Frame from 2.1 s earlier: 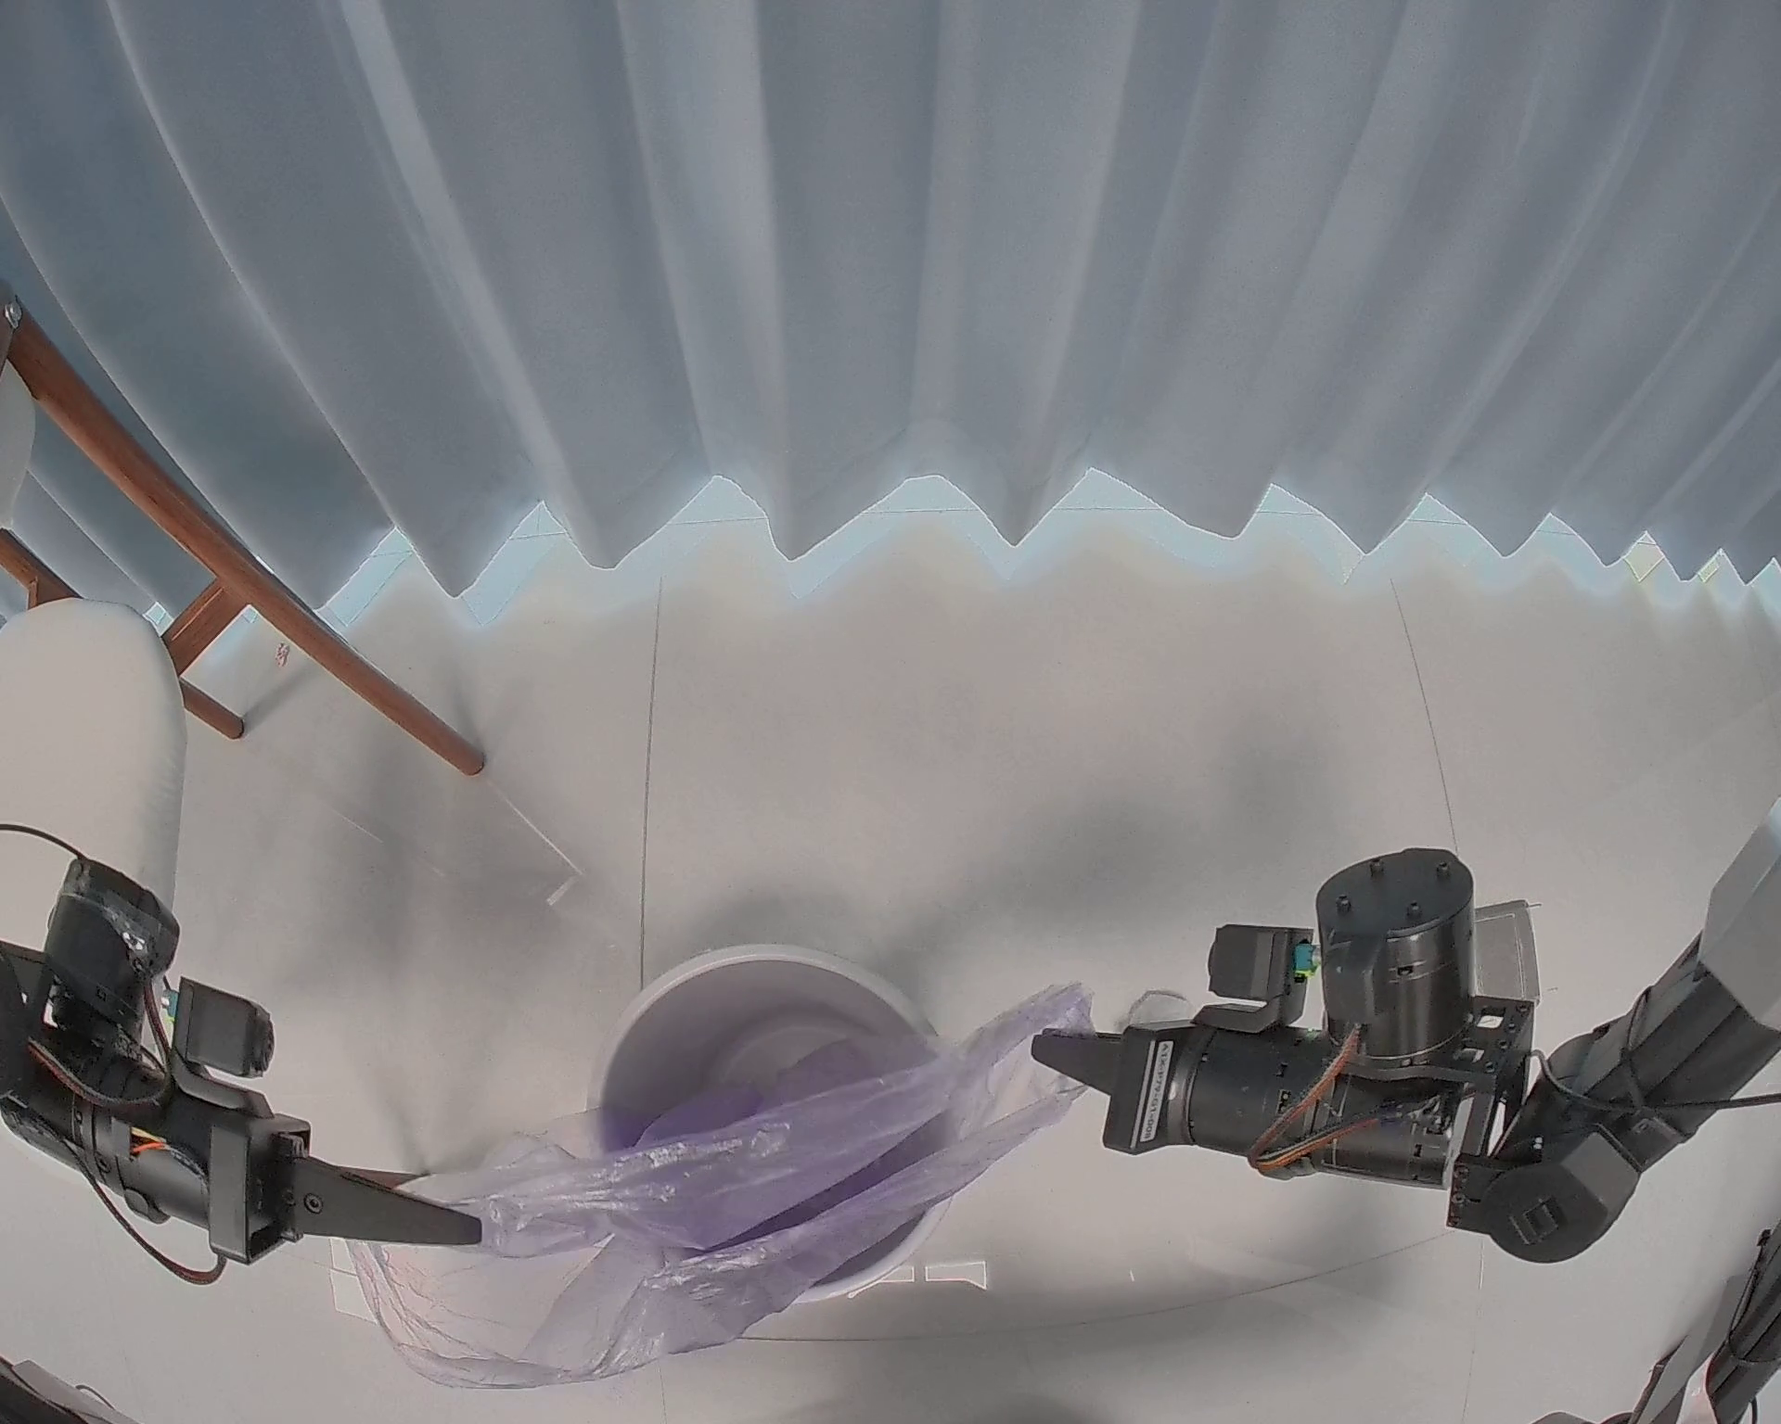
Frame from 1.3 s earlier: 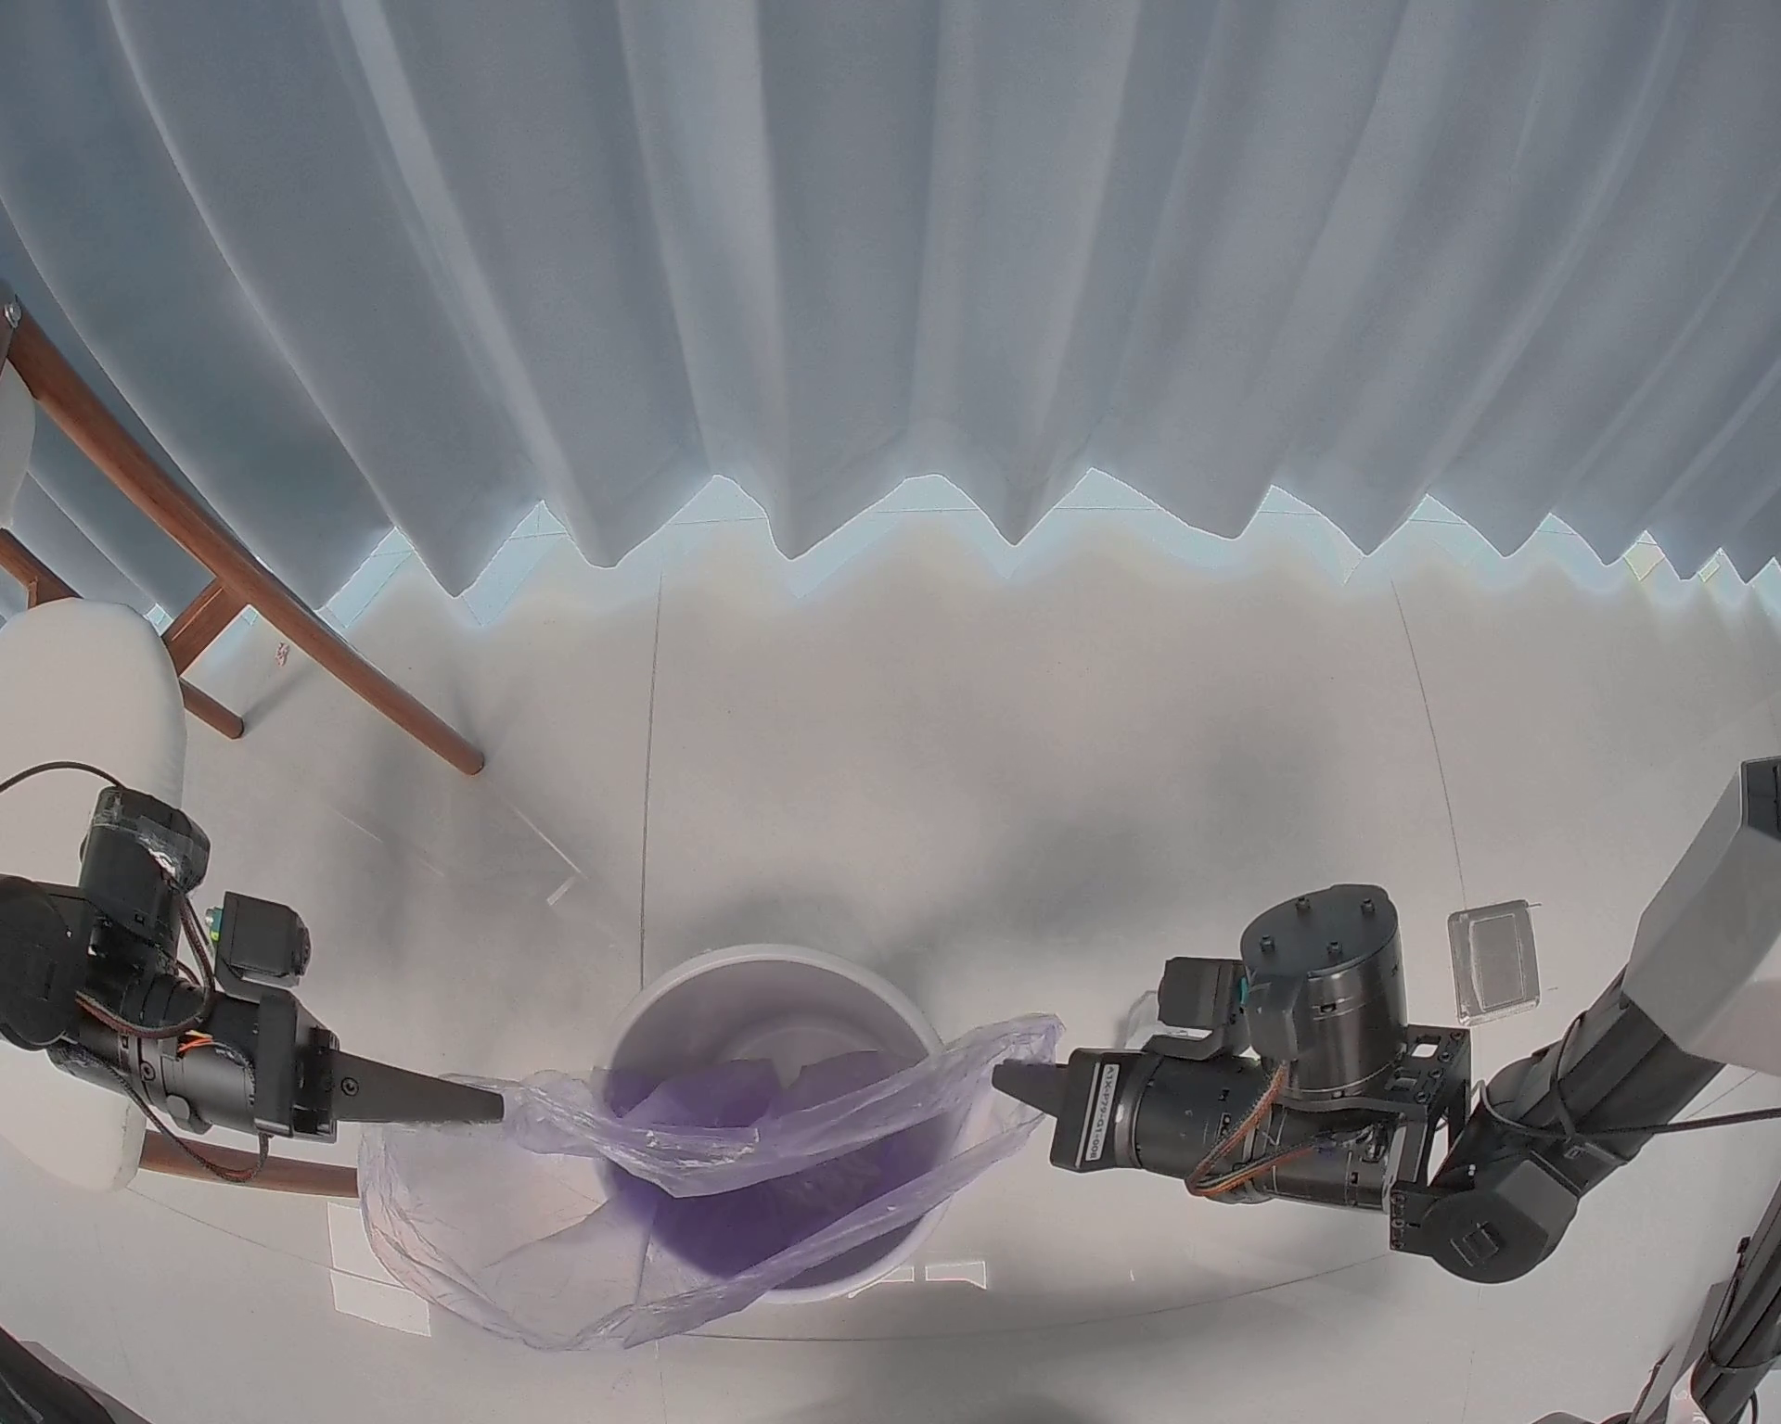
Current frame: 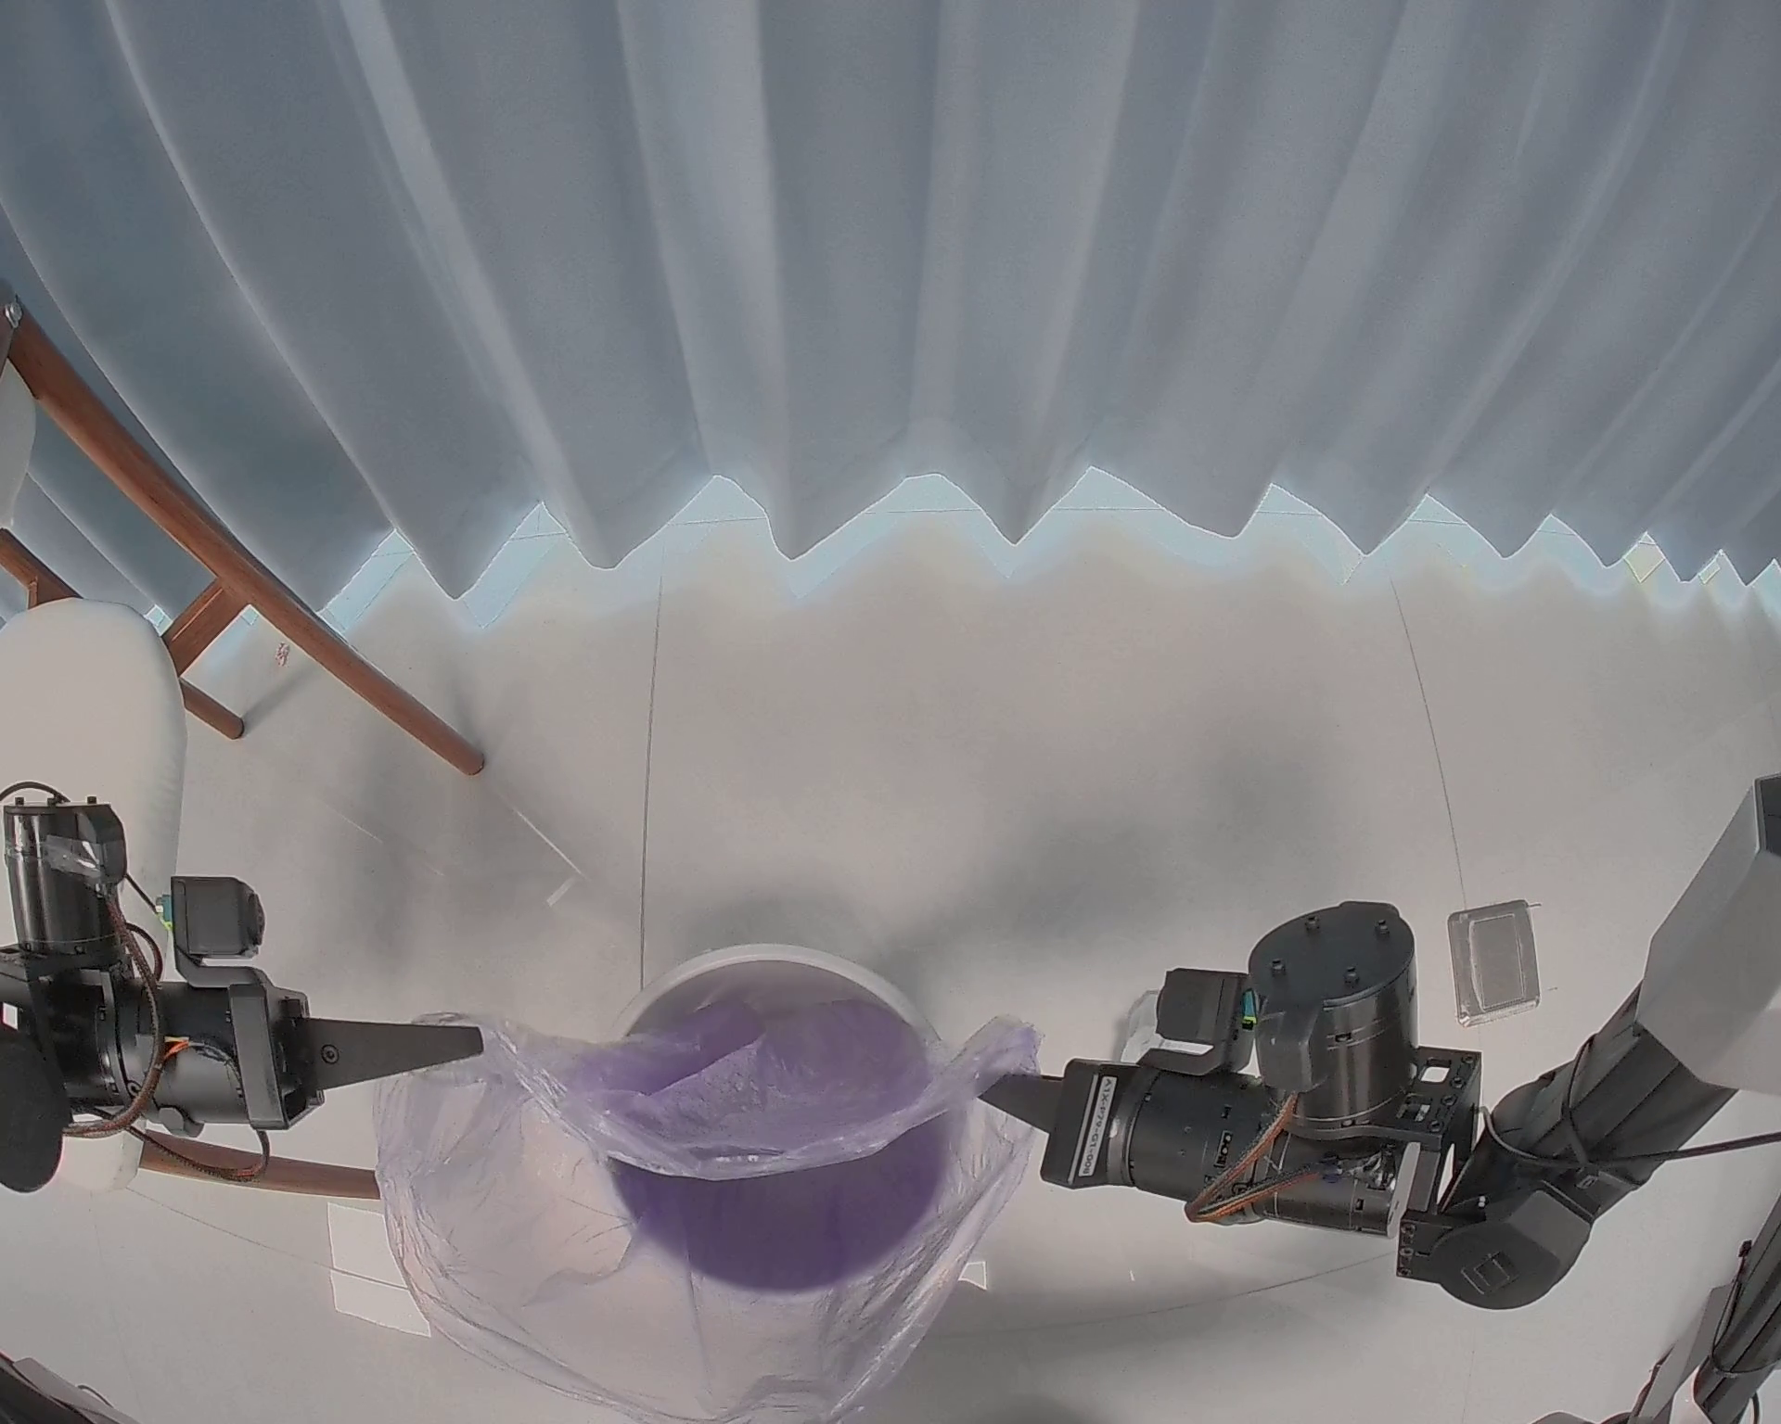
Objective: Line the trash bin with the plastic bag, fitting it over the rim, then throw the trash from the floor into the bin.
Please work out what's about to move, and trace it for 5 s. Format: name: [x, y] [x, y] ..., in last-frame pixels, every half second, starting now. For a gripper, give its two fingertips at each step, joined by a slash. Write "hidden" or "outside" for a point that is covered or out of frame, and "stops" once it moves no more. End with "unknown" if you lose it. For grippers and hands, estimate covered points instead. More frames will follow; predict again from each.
purple plastic bag: [710, 1207] [712, 1171] [730, 1142] [750, 1077] [774, 1042] [777, 1065] [764, 1084] stops
robot's left gripper: [475, 1042]/[475, 1042] [495, 931]/[499, 930] [614, 974]/[618, 971] [594, 923]/[598, 920] [579, 930]/[582, 926] [560, 961]/[563, 957] [564, 981]/[580, 963] [534, 1031]/[589, 960] [508, 980]/[561, 908] [591, 1058]/[659, 1008] [689, 1185]/[772, 1181]
robot's right gripper: [989, 1090]/[996, 1090] [987, 1091]/[994, 1091] [1024, 1003]/[1031, 1004] [1037, 934]/[1044, 936] [1074, 908]/[1080, 910] [1049, 941]/[1055, 943] [1030, 964]/[1077, 980] [1033, 1002]/[1127, 1056] [995, 1026]/[1100, 1104] [827, 957]/[960, 1073] [875, 1032]/[1010, 1134]

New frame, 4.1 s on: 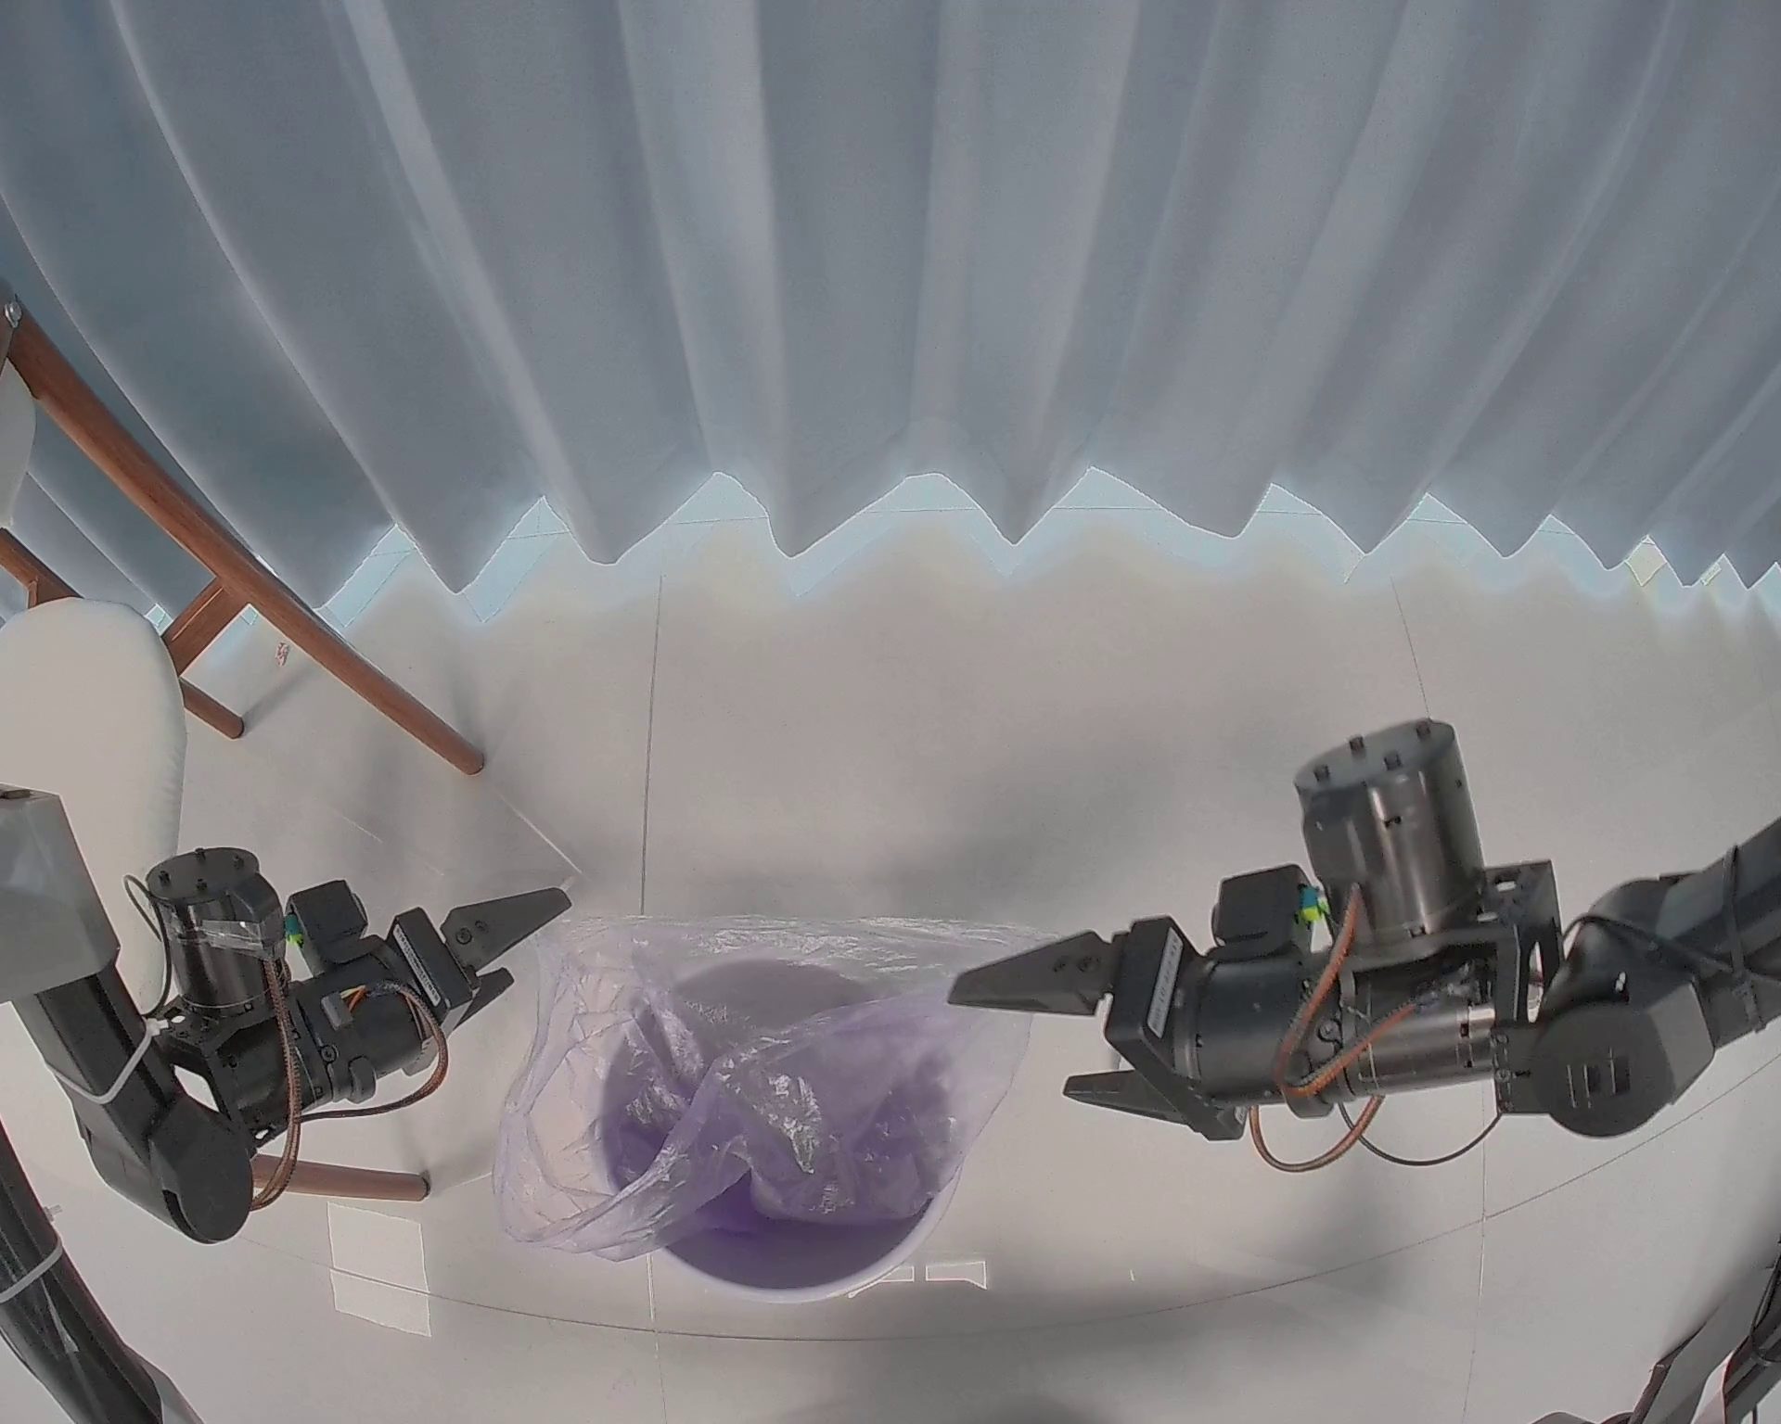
purple plastic bag: [757, 1074] [760, 1075] [762, 1077] [765, 1079] [762, 1079] [764, 1075] [764, 1075] [763, 1078] [762, 1076] [771, 1057] [781, 1000]
robot's left gripper: [510, 976]/[562, 904] [616, 1089]/[690, 1049] [716, 1213]/[803, 1218] [787, 1298]/[882, 1336] [804, 1319]/[900, 1371] [758, 1252]/[844, 1288] [678, 1113]/[755, 1101] [788, 1253]/[883, 1290] [806, 1278]/[904, 1326] [734, 1167]/[807, 1202] [588, 948]/[639, 898]
robot's right gripper: [964, 1003]/[1077, 1095] [816, 978]/[951, 1090] [877, 1036]/[1012, 1137] [835, 1029]/[977, 1131] [820, 1137]/[913, 1186] [884, 1175]/[893, 1180] [873, 1065]/[992, 1137] [812, 1017]/[967, 1111] [811, 1091]/[954, 1161] [920, 1175]/[929, 1178] [883, 1067]/[891, 1073]

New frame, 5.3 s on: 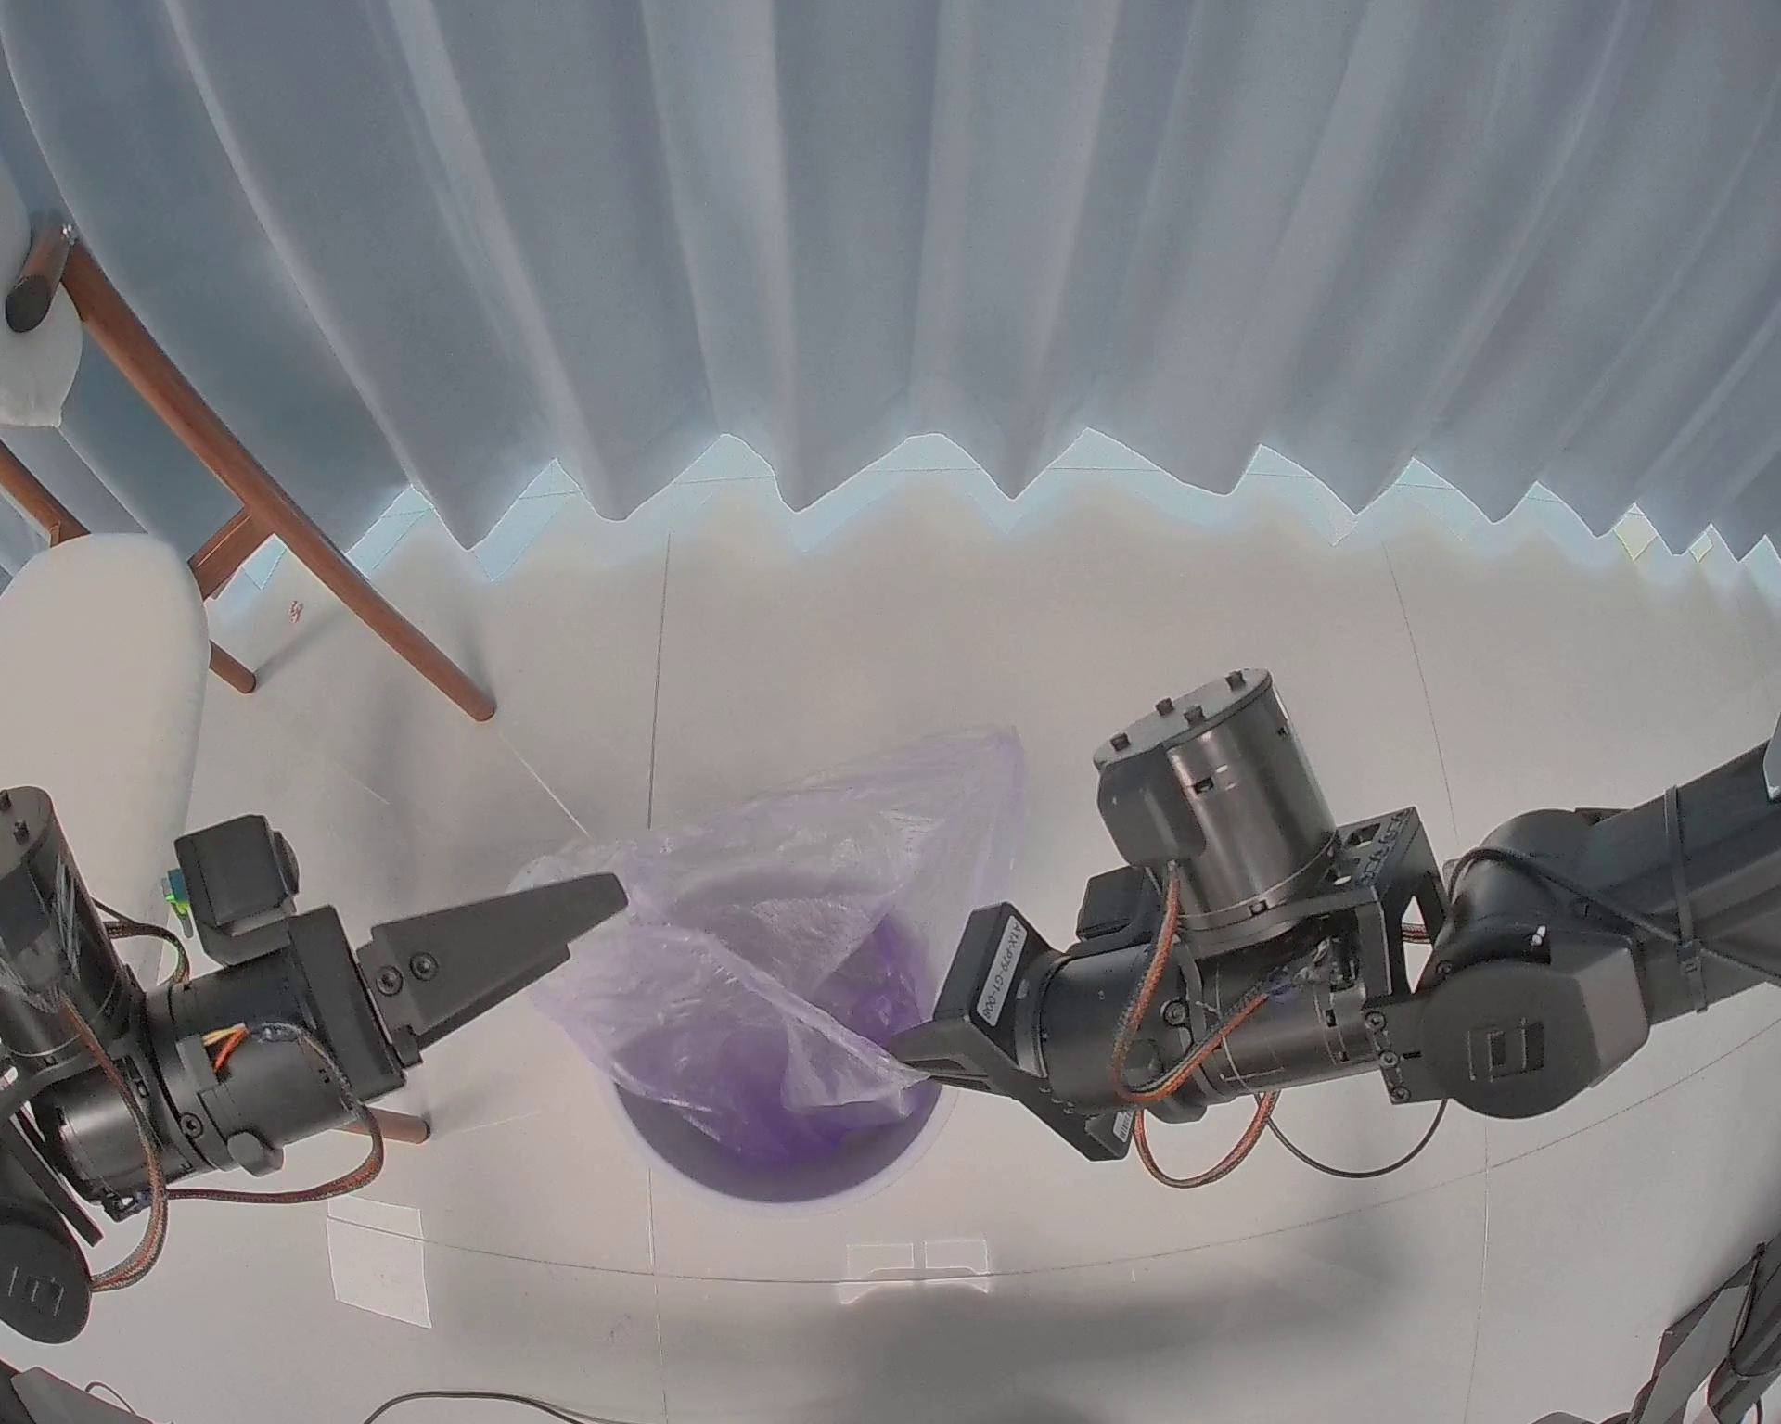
purple plastic bag: [785, 940] [799, 865] [808, 896] [815, 918] [807, 940] [810, 940] [815, 940] [814, 951] [813, 962] [809, 970] [791, 969]
robot's left gripper: [561, 945]/[608, 895] [508, 1001]/[574, 922] [541, 1036]/[613, 953] [584, 1030]/[648, 935] [629, 1054]/[698, 961] [655, 1029]/[658, 1024] [641, 1012]/[645, 1007] [619, 1017]/[685, 922] [630, 1018]/[738, 930] [705, 994]/[736, 975] [579, 1078]/[585, 1075]
robot's right gripper: [891, 1065]/[899, 1072] [914, 1048]/[922, 1052] [917, 1128]/[925, 1130] [904, 1199]/[912, 1200] [879, 1216]/[887, 1215] [875, 1211]/[883, 1211] [880, 1214]/[888, 1214] [873, 1240]/[881, 1239] [870, 1245]/[878, 1244] [852, 1252]/[861, 1251] [890, 1173]/[898, 1172]

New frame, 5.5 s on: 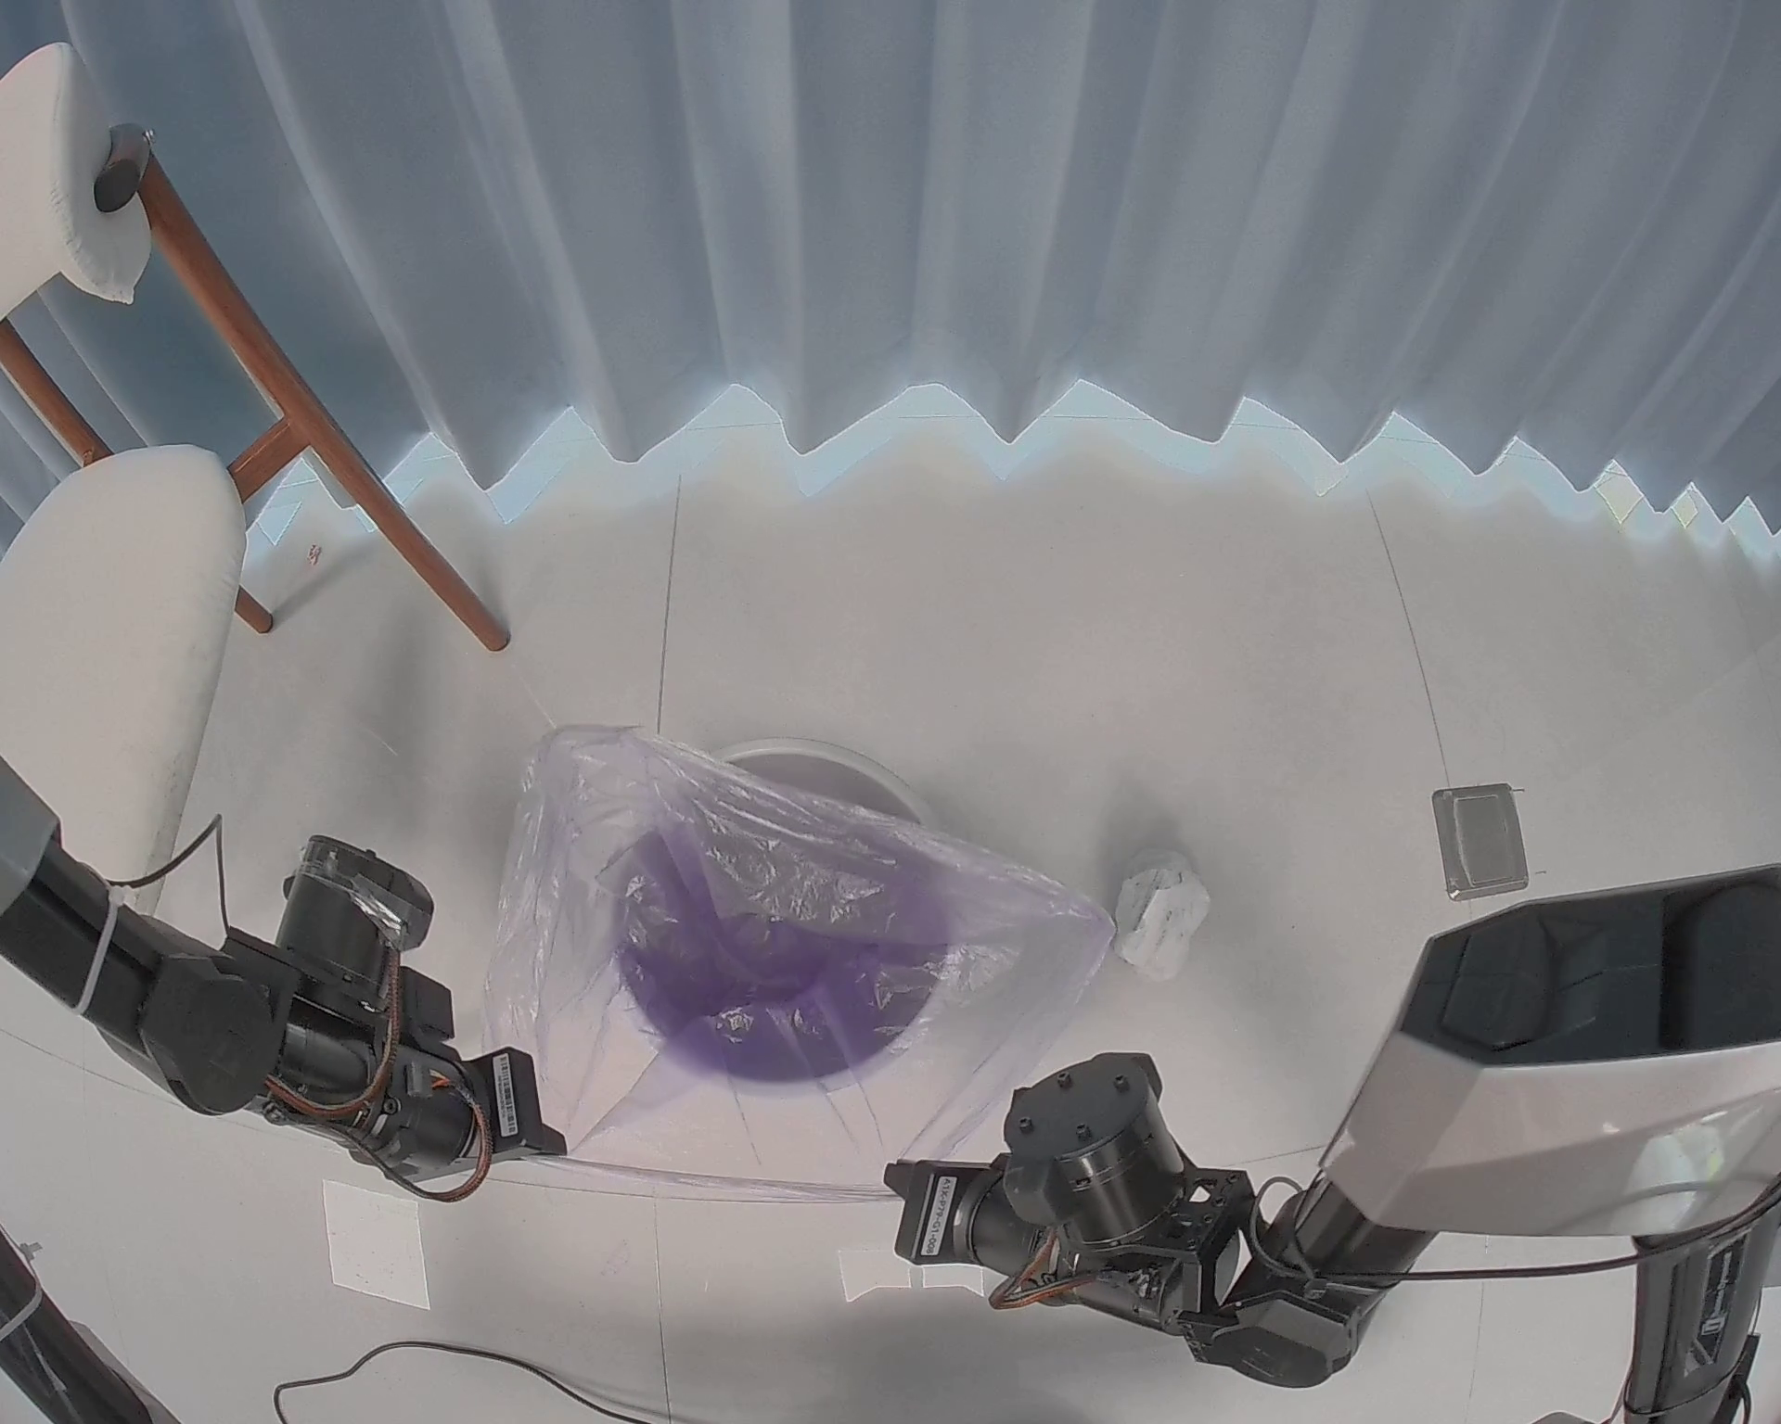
purple plastic bag: [771, 973] [788, 979] [771, 1004] [773, 1004] [774, 1004] [774, 999] [827, 1001] [881, 1020] [902, 1029] [900, 1030] [888, 1036]
robot's left gripper: [550, 1146]/[556, 1145] [567, 1127]/[572, 1126] [544, 1159]/[589, 1151] [482, 1163]/[599, 1147] [444, 1109]/[562, 1112] [457, 1025]/[570, 1025] [460, 976]/[573, 972] [472, 953]/[588, 958] [511, 1007]/[634, 1042] [527, 1043]/[662, 1093] [593, 1075]/[732, 1125]
robot's right gripper: [905, 1175]/[913, 1175] [913, 1146]/[920, 1147] [875, 1124]/[969, 1139] [894, 1151]/[1013, 1153] [939, 1082]/[1059, 1084] [891, 938]/[994, 977] [867, 914]/[968, 956] [868, 938]/[974, 975] [900, 945]/[1006, 982] [920, 943]/[1025, 981] [931, 957]/[1036, 994]

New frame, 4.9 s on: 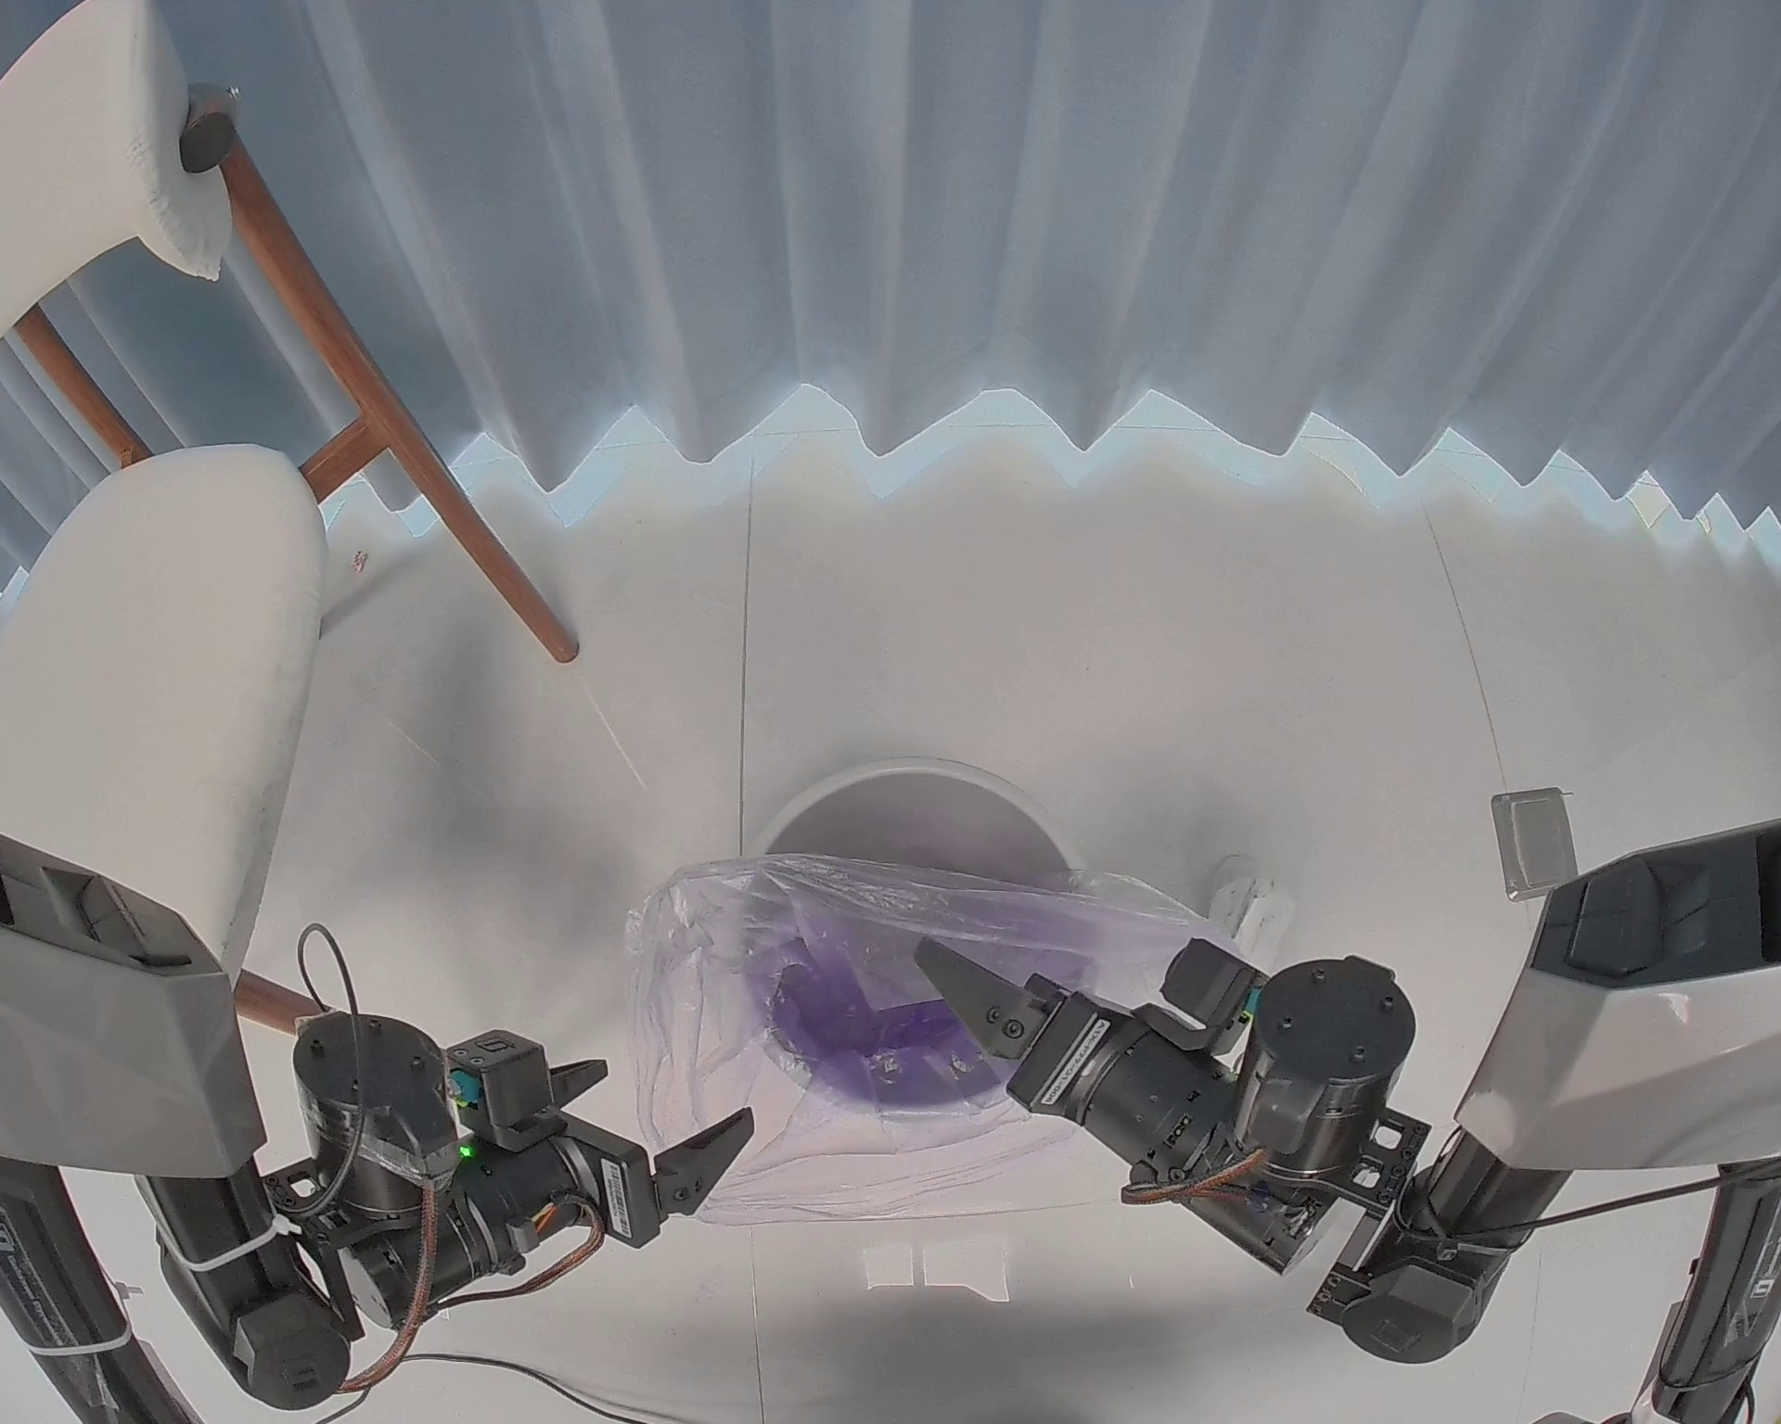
purple plastic bag: [896, 1035] [854, 1040] [849, 1072] [844, 1103] [832, 1143] [825, 1145] [822, 1143] [820, 1143] [822, 1137] [833, 1124] [846, 1116]
robot's left gripper: [605, 1069]/[744, 1119] [568, 1051]/[713, 1089] [564, 1015]/[707, 1042] [558, 994]/[698, 1016] [516, 946]/[655, 953] [506, 936]/[640, 943] [515, 941]/[641, 939] [525, 951]/[651, 947] [522, 968]/[649, 967] [528, 960]/[652, 952] [586, 1013]/[689, 985]
robot's right gripper: [931, 955]/[1036, 993] [925, 964]/[1031, 1001] [919, 948]/[1023, 987] [926, 933]/[1028, 975] [951, 925]/[1052, 968] [980, 889]/[1074, 938] [989, 814]/[1073, 870] [959, 970]/[1075, 927] [933, 1153]/[1016, 1066] [1004, 1014]/[1009, 1011] [1043, 928]/[1047, 927]

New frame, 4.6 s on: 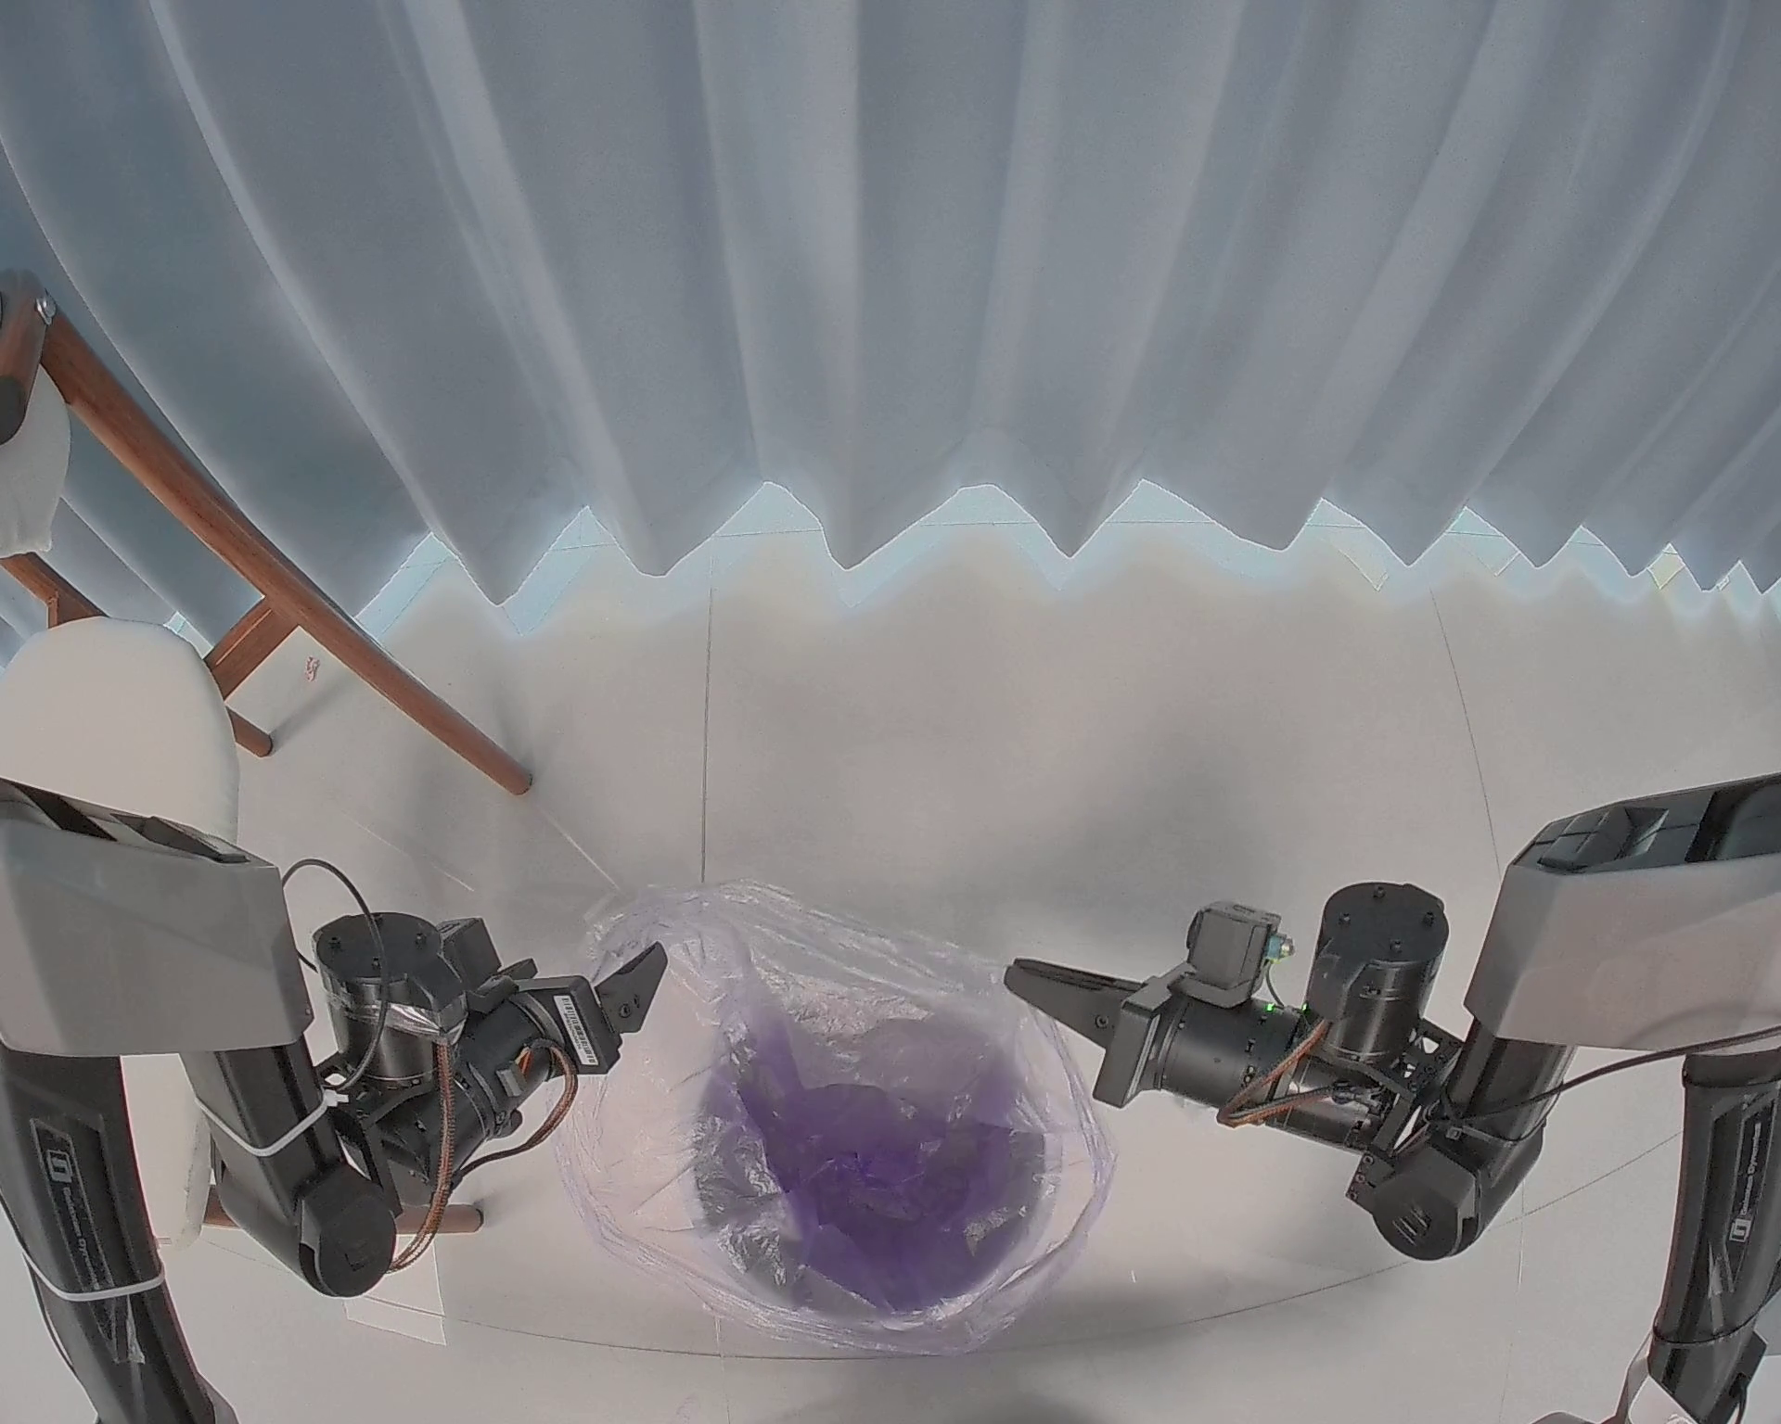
purple plastic bag: [835, 1121] [849, 1115] [849, 1129] [850, 1146] [849, 1155] [844, 1154] [837, 1146] [824, 1131] stops
robot's left gripper: [534, 966]/[656, 954] [591, 1016]/[689, 983] [592, 1022]/[677, 975] [602, 1059]/[685, 1013] [584, 1080]/[676, 1040] [582, 1085]/[678, 1048] [557, 1066]/[653, 1025] [538, 995]/[626, 934] [561, 1006]/[653, 947] [583, 979]/[679, 919] [557, 838]/[629, 743]
robot's right gripper: [1017, 982]/[1022, 980] [1044, 931]/[1048, 931] [1038, 963]/[1042, 963] [1037, 995]/[1041, 995] [1041, 1009]/[1046, 1009] [1038, 1003]/[1067, 1005] [1066, 922]/[1137, 961] [1123, 909]/[1189, 954] [1136, 910]/[1207, 949] [1115, 928]/[1191, 962] [1118, 927]/[1193, 961]

